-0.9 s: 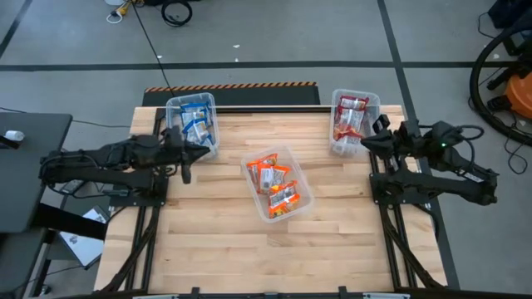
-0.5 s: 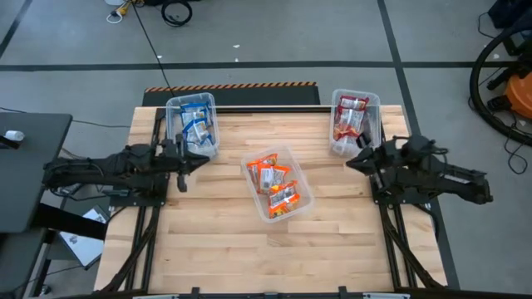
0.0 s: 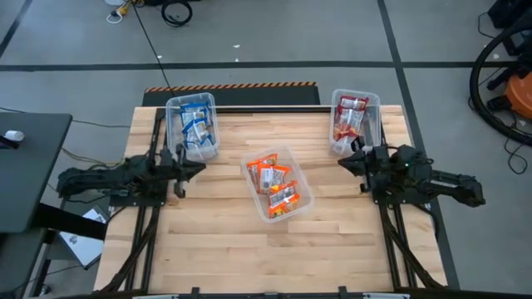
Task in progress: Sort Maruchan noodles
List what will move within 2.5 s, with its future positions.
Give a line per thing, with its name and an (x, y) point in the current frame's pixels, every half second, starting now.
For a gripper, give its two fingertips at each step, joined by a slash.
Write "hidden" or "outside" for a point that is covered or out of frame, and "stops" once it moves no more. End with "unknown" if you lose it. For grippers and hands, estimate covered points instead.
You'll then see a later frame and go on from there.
robot's left gripper: (206, 164)/(206, 166) (208, 180)/(208, 182) stops
robot's right gripper: (338, 162)/(338, 160) (328, 170)/(328, 168) stops

